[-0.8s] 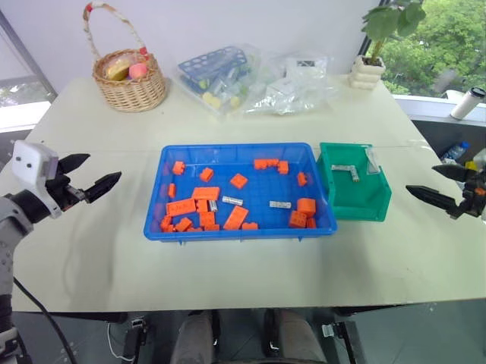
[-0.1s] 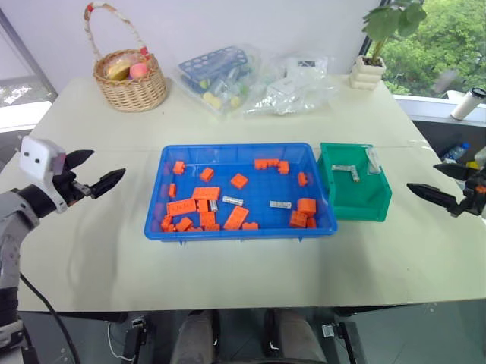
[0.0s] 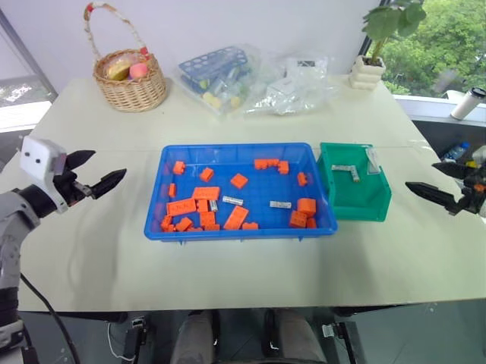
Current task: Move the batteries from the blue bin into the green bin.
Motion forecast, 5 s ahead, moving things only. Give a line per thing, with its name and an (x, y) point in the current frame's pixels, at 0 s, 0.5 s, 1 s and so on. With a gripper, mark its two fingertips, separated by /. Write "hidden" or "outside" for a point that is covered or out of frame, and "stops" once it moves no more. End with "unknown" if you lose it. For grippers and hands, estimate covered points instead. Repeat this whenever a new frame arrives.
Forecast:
silver battery: (213, 206) (211, 206) (211, 205) (211, 205) (211, 203) (215, 200) (216, 199) (210, 200) (204, 201) (206, 197) (286, 169)
long orange brick: (206, 193) (204, 193) (204, 193) (204, 193) (205, 191) (211, 183) (215, 178) stops
left gripper: (96, 152)/(127, 169) (153, 151)/(171, 185) (154, 164)/(169, 199) (155, 176)/(168, 213) (158, 179)/(169, 217) (163, 177)/(174, 214) (167, 178)/(178, 216) (167, 177)/(179, 216) (167, 177)/(180, 215) (171, 175)/(183, 213) (180, 176)/(190, 213)
right gripper: (431, 165)/(405, 183) (308, 127)/(293, 157) (264, 151)/(254, 173) (220, 175)/(214, 189) (204, 182)/(200, 192) (210, 169)/(205, 180) (213, 162)/(204, 176) (212, 177)/(205, 188) (211, 192)/(205, 201) (216, 194)/(211, 202) (295, 171)/(289, 177)

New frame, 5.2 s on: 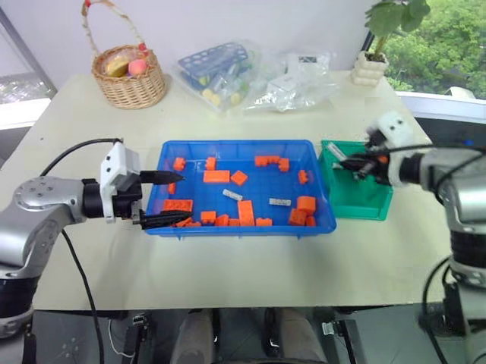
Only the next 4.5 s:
silver battery: (337, 152) (353, 185) (355, 186) (356, 186) (357, 187) (358, 187) (359, 187) hidden (363, 189) (362, 188)
silver battery: (232, 195) (228, 195) (229, 196) (229, 196) (258, 193) (305, 190) (352, 187) hidden (355, 189) (355, 188)
silver battery: (279, 202) (276, 201) hidden hidden hidden hidden (279, 202) (278, 202) hidden (344, 193)
left gripper: (185, 177)/(193, 214) (187, 171)/(195, 209) (187, 173)/(195, 210) (186, 174)/(194, 211) (191, 170)/(199, 207) (200, 167)/(207, 205) (208, 165)/(214, 202) (212, 167)/(218, 206) (211, 166)/(217, 203) (208, 162)/(214, 199)
right gripper: (345, 157)/(338, 163) (336, 127)/(317, 141) (272, 149)/(260, 164) (237, 182)/(230, 193) (244, 183)/(237, 195) (265, 174)/(257, 190) (286, 165)/(278, 184) (274, 196)/(269, 204) (336, 131)/(330, 137) (360, 155)/(340, 167)

